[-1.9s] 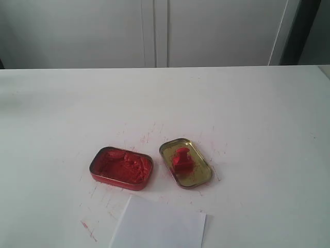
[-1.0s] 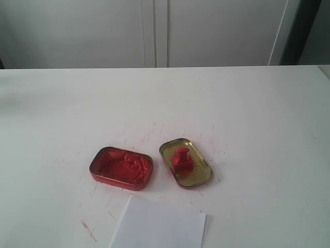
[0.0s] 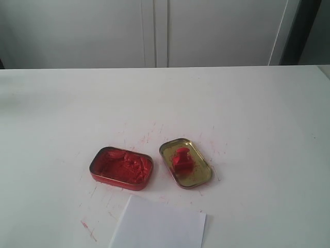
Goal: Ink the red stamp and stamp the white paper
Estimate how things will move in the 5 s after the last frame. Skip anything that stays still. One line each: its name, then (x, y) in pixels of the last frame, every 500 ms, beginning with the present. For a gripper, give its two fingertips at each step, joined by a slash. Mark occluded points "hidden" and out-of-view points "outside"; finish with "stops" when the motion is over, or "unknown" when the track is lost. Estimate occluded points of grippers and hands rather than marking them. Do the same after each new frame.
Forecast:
robot's left gripper: outside outside outside outside outside outside outside outside (18, 105)/(20, 105) (91, 108)/(93, 108) (133, 114)/(134, 115)

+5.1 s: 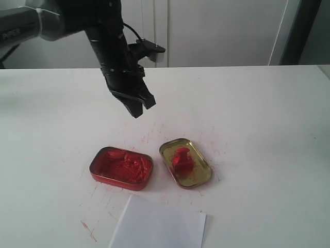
red stamp: (183, 160) (183, 160) (183, 160) (183, 160) (183, 160) (183, 161) (185, 157) (186, 142) (174, 137) (149, 113) (127, 132)
robot's left gripper: (138, 116)/(139, 117) (173, 124)/(174, 126) (187, 143)/(187, 144) (179, 144)/(185, 159) (179, 152)/(186, 167) (184, 157)/(187, 163) (186, 154)/(189, 160) (188, 142)/(191, 148) (177, 135)/(180, 141) (154, 110)/(156, 116) (124, 130)/(125, 137)

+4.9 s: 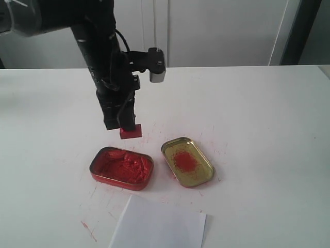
red stamp: (130, 127) (114, 151) (117, 155) (113, 160) (113, 162) (113, 163) (113, 163) (110, 161) (110, 155) (109, 153) (108, 152)
red ink paste tin: (122, 168) (122, 168) (122, 168) (122, 168) (122, 168) (122, 168) (122, 168) (118, 167) (118, 161) (116, 160) (113, 162)
robot's left gripper: (130, 125)/(131, 131) (120, 150)/(119, 157) (125, 154)/(124, 161) (120, 158)/(118, 165) (119, 162)/(117, 169) (118, 166)/(117, 172) (118, 166)/(116, 172) (116, 163)/(114, 169) (116, 154)/(114, 161) (112, 153)/(111, 160) (109, 149)/(109, 156)

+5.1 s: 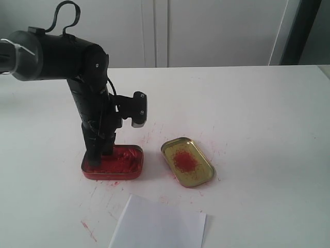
red stamp: (107, 152) (114, 153) (115, 146) (123, 159) (124, 185) (155, 213) (154, 213) (151, 215) (148, 217) (147, 217) (145, 216)
robot's left gripper: (109, 148)/(109, 155) (117, 150)/(117, 157) (116, 142)/(115, 150) (127, 152)/(127, 162) (123, 180)/(122, 191) (155, 211)/(155, 221) (154, 211)/(155, 221) (151, 212)/(151, 222) (146, 221)/(146, 231) (146, 223)/(146, 232) (147, 219)/(147, 229)

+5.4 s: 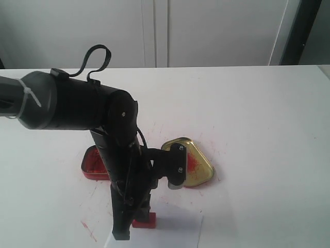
red stamp: (144, 215) (144, 207) (143, 204) (144, 206) hidden hidden hidden hidden hidden (145, 195) (143, 198)
white paper: (156, 230) (155, 223) (153, 220) (154, 220) (154, 220) (154, 220) (152, 220) (153, 220) (154, 218) (154, 212) (157, 215)
robot's left gripper: (145, 214)/(144, 224) (145, 206)/(145, 216) (144, 201)/(143, 211) (146, 201)/(146, 212) (144, 197)/(144, 207) (148, 199)/(148, 210) (148, 200)/(148, 211) (149, 202)/(149, 213) (149, 195)/(148, 206) (147, 194)/(148, 205) (140, 197)/(143, 206)

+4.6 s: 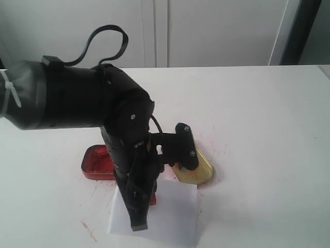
red stamp: (145, 195) (142, 199) (140, 197) (135, 163) (126, 150) (105, 150) (85, 164) (79, 162) (78, 173) (72, 182) (73, 188)
white paper: (154, 211) (157, 216) stops
robot's left gripper: (144, 192)/(146, 202) (139, 198)/(143, 206) (141, 194)/(145, 202) (132, 159)/(138, 164) (123, 147)/(130, 150) (102, 148)/(109, 149) (80, 165)/(86, 163) (74, 164)/(78, 161) (73, 177)/(78, 174) (65, 182)/(71, 181) (67, 191)/(72, 188)

